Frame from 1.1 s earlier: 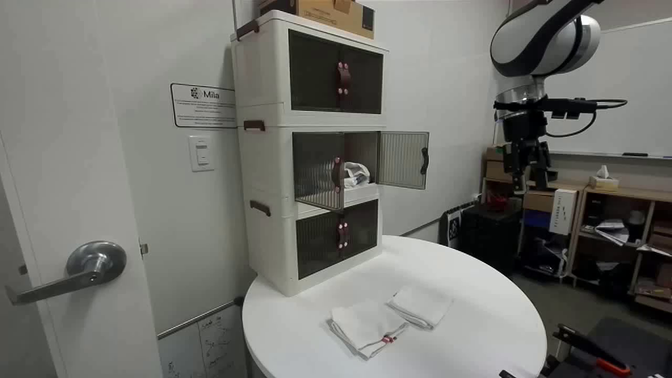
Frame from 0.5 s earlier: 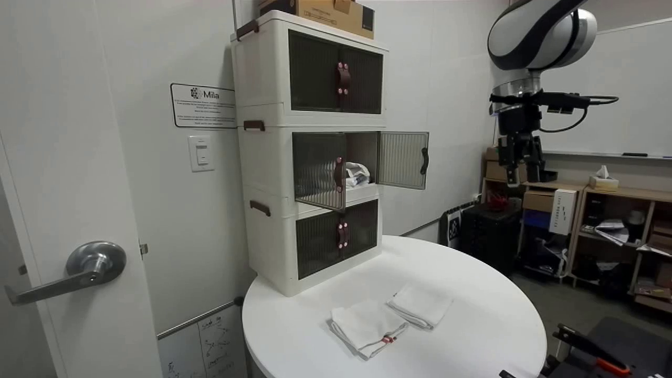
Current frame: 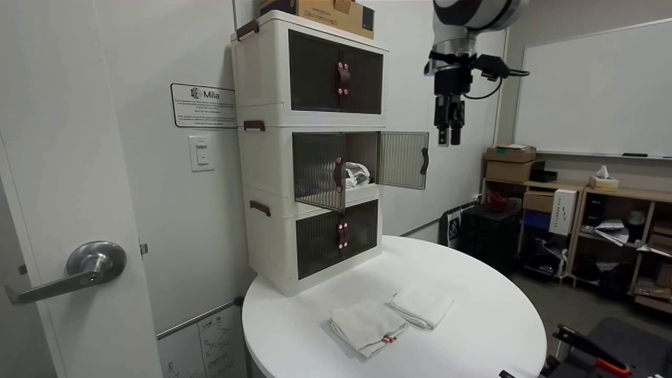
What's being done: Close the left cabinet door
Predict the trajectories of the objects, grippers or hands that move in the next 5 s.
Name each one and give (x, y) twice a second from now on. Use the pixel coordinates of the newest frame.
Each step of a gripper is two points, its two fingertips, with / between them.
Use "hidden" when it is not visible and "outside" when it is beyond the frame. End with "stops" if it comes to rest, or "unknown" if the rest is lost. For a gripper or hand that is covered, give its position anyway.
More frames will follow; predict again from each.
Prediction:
gripper: (455, 145)/(444, 148) (393, 138)/(381, 141) (365, 139)/(352, 142) (362, 138)/(349, 140) (360, 145)/(344, 145) (365, 133)/(345, 140) (381, 126)/(358, 135) (387, 139)/(364, 143) (367, 144)/(345, 147) (348, 154)/(325, 161) (345, 150)/(322, 157)

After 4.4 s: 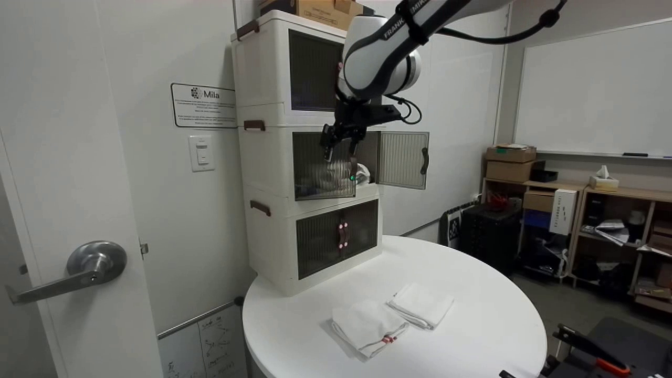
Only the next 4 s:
gripper: (350, 153)/(328, 160) (344, 151)/(322, 158) (348, 148)/(326, 157) (347, 154)/(326, 163) (343, 154)/(322, 162) (343, 152)/(322, 161) (347, 162)/(327, 169) (384, 160)/(366, 163) (472, 135)/(455, 133)

